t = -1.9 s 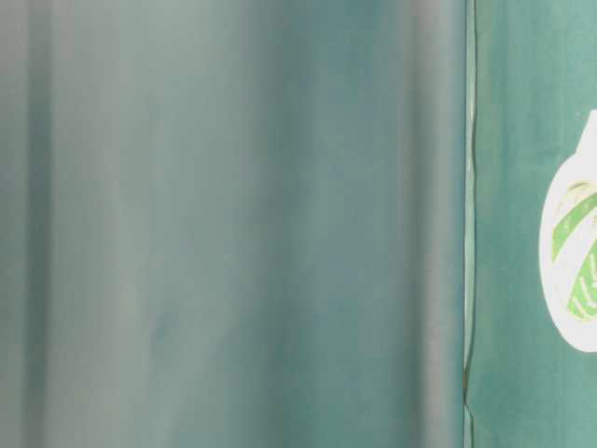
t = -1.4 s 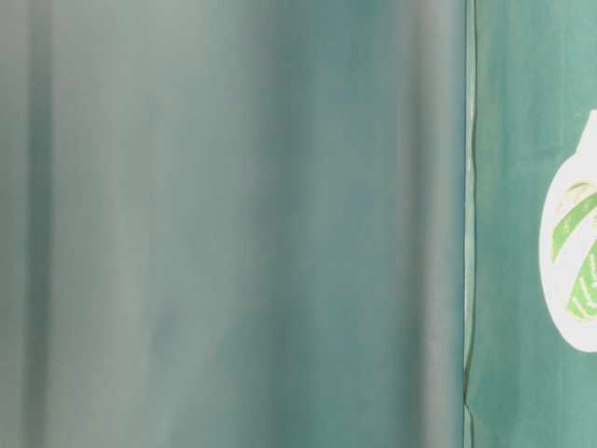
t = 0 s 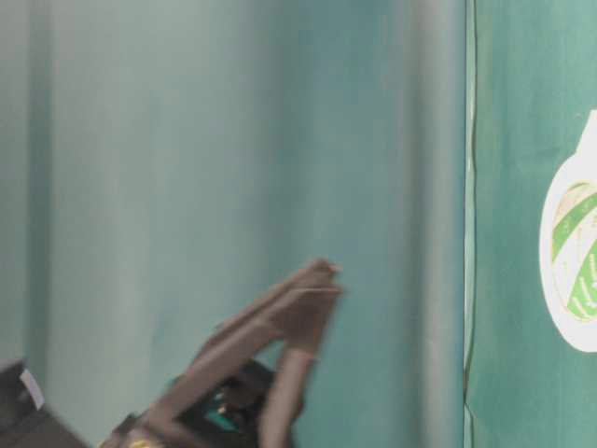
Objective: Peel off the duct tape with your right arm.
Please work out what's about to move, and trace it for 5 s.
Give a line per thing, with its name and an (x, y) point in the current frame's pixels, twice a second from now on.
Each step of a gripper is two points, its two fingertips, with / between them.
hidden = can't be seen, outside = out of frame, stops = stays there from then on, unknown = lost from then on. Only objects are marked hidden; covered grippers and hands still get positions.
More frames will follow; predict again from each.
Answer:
white duct tape roll: (586, 250) (586, 250) (586, 250) (586, 250) (586, 250) (586, 250) (586, 250) (584, 266) (532, 263) (393, 224) (357, 209)
left gripper: (341, 291)/(336, 267) (472, 296)/(439, 273) (580, 298)/(532, 275) (595, 286)/(578, 264) (595, 286)/(595, 268) (595, 279)/(595, 263) (595, 273)/(595, 258) (595, 264)/(595, 256) (592, 257)/(566, 256) (432, 220)/(417, 218) (393, 203)/(382, 201)

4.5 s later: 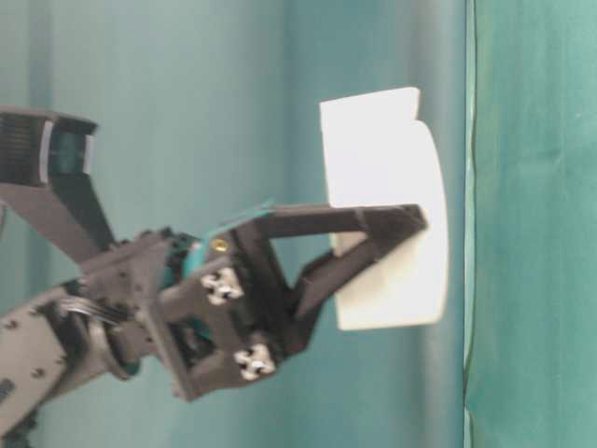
white duct tape roll: (387, 222) (356, 208) (355, 208) (357, 206) (366, 216) (367, 217) (366, 217) (365, 217) (365, 218) (366, 218) (371, 219)
left gripper: (425, 218)/(410, 217) (392, 203)/(381, 201) (392, 203)/(381, 201) (395, 205)/(382, 202) (408, 224)/(393, 214) (409, 224)/(394, 215) (408, 224)/(393, 215) (407, 224)/(392, 215) (407, 224)/(392, 215) (407, 224)/(392, 215) (417, 227)/(398, 217)
right gripper: outside outside (338, 75)/(315, 99) (341, 107)/(315, 112) (341, 97)/(317, 106) (363, 97)/(328, 105) (358, 101)/(336, 105) (353, 105)/(344, 106) (367, 111)/(360, 111) stops

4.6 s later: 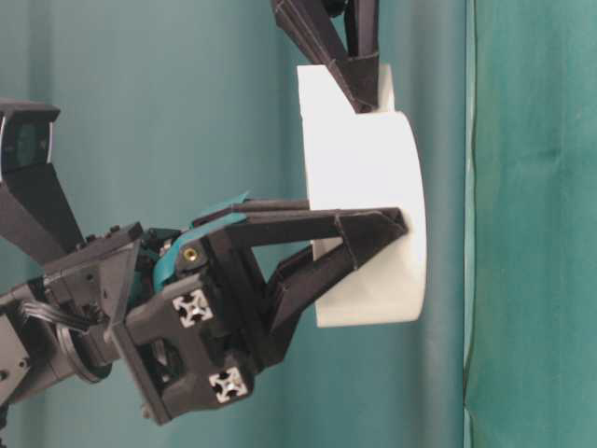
white duct tape roll: (366, 217) (373, 219) (388, 226) (403, 222) (393, 175) (338, 88) (284, 44) (245, 21) (241, 15) (288, 42) (396, 109)
left gripper: (407, 224)/(392, 215) (419, 227)/(399, 218) (444, 245)/(414, 230) (473, 281)/(428, 247) (477, 286)/(420, 233) (440, 215)/(373, 169) (388, 151)/(321, 114) (336, 97)/(268, 64) (322, 84)/(251, 51) (365, 133)/(301, 92) (472, 254)/(429, 195)
right gripper: (367, 114)/(361, 114) (365, 114)/(359, 114) (360, 117)/(355, 117) (353, 119)/(348, 119) (349, 119)/(344, 119) outside (409, 166)/(404, 167) (412, 168)/(408, 169) (414, 168)/(410, 169) (417, 171)/(413, 172) (423, 178)/(418, 180)

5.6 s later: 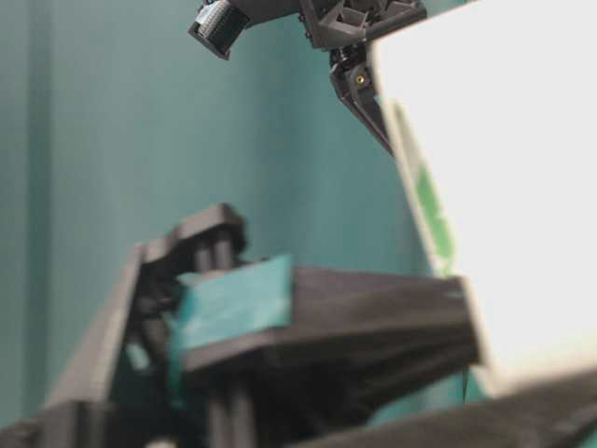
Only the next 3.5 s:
white duct tape roll: (522, 187) (412, 223) (301, 259) (255, 301) (244, 350) (209, 373) (194, 361) (200, 342)
left gripper: (595, 397)/(578, 315) (471, 366)/(445, 315) (345, 335)/(312, 314) (287, 342)/(253, 336) (268, 378)/(240, 377) (229, 394)/(204, 396) (215, 383)/(189, 384) (224, 367)/(196, 368)
right gripper: (429, 187)/(424, 189) (398, 146)/(393, 147) (367, 105)/(361, 105) (352, 80)/(347, 79) (349, 71)/(343, 71) stops

